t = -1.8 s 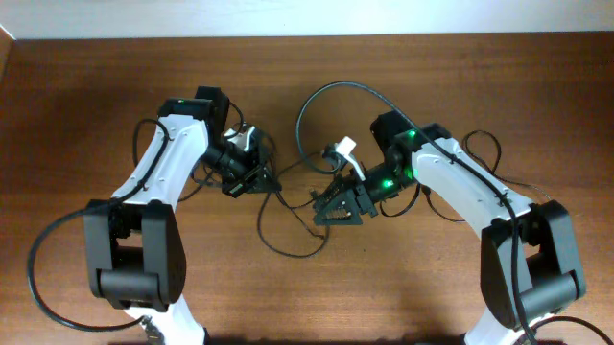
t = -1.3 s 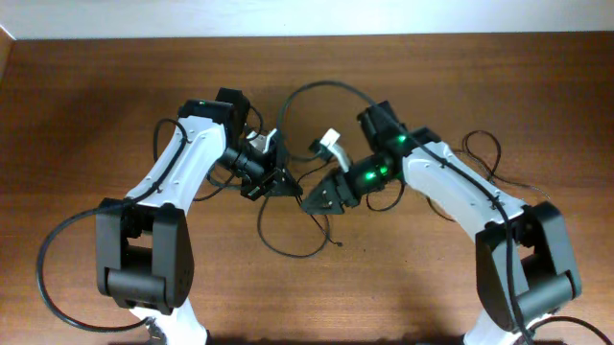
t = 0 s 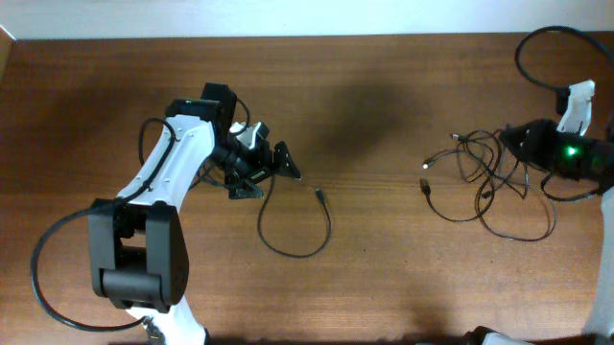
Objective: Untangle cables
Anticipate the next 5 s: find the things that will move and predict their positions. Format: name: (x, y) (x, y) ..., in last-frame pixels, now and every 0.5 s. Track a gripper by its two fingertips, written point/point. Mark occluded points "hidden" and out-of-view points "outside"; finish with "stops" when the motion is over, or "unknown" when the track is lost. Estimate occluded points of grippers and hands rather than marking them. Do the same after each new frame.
thick black USB cable: (271, 201) (270, 198) (270, 191) (270, 191) (274, 192) (285, 206) (295, 220) (298, 225) (294, 216) (295, 225) (287, 233)
thin black cable bundle: (487, 183) (476, 201) stops
robot's left gripper: (264, 193)/(299, 175) (254, 178)/(273, 172) (231, 171)/(241, 169) (226, 175)/(241, 171) (216, 180)/(216, 180) (251, 196)/(251, 196) (277, 235)/(281, 233) (267, 241)/(275, 241) (262, 203)/(262, 203) (259, 234)/(277, 229) (246, 231)/(284, 215)
robot's right gripper: (500, 136)/(504, 139) (449, 149)/(480, 168) (356, 200)/(374, 202) (338, 226)/(355, 229) (342, 224)/(359, 227) (339, 233)/(347, 237) (320, 218)/(324, 220) (320, 217)/(325, 219) (302, 221)/(319, 220) (310, 224)/(335, 205) (288, 258)/(304, 222)

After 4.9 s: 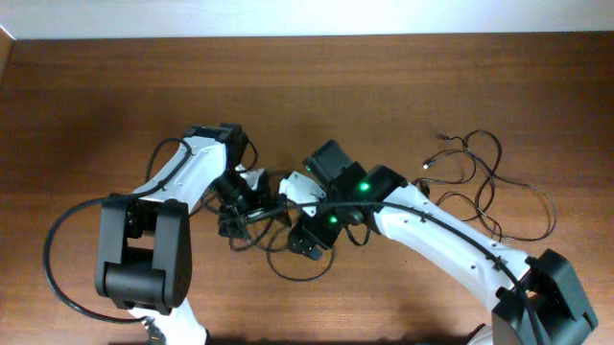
thick black USB cable: (287, 234) (287, 229) (288, 224) (290, 223) (292, 222) (296, 203) (313, 220) (314, 214) (314, 208) (309, 195) (316, 190)
robot's left gripper: (251, 240)/(290, 227) (184, 197)/(211, 170) (176, 200)/(206, 173) stops
robot's right gripper: (291, 248)/(310, 215) (271, 264)/(277, 231) (268, 281)/(271, 257) (267, 267)/(271, 243) (271, 258)/(271, 258) (289, 194)/(289, 193) (304, 243)/(310, 234) (302, 268)/(320, 231) (301, 255)/(301, 254) (289, 210)/(289, 210) (352, 170)/(352, 170)

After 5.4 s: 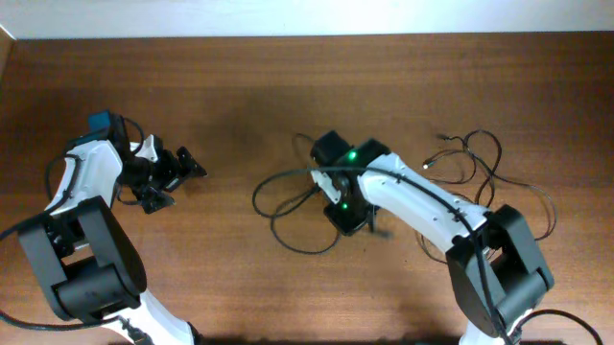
thick black USB cable: (319, 199) (320, 192) (322, 184) (324, 176) (374, 161) (424, 145) stops
robot's left gripper: (176, 200)/(206, 174) (176, 200)/(206, 174) (176, 200)/(206, 174) (176, 200)/(206, 174) (176, 200)/(206, 174) (176, 200)/(206, 174) (176, 200)/(206, 174) (176, 200)/(206, 174) (144, 165)/(182, 142) (134, 161)/(177, 140) (176, 187)/(218, 178)
robot's right gripper: (348, 227)/(352, 223) (326, 223)/(347, 202) (329, 222)/(337, 211) (331, 156)/(332, 156) (430, 131)/(454, 129) (417, 132)/(464, 129) stops

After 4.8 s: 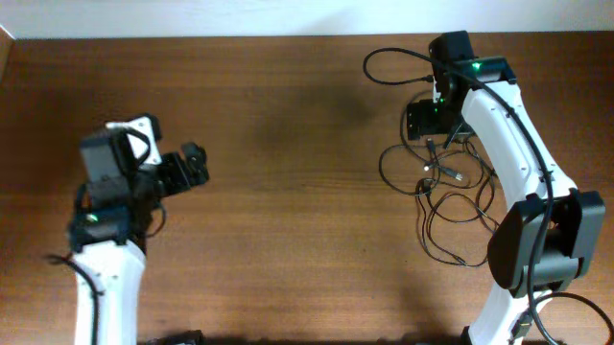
robot's left gripper: (158, 167)/(203, 153) (188, 203)/(230, 200) (198, 226)/(242, 225) (192, 207)/(243, 216) stops
robot's right gripper: (416, 132)/(464, 130) (417, 132)/(464, 130) (416, 132)/(463, 130) (416, 133)/(463, 130) (416, 133)/(463, 130) (424, 118)/(475, 116) (514, 121)/(593, 125) (593, 242)/outside (590, 313)/outside (514, 199)/(589, 201) (452, 204)/(504, 205)

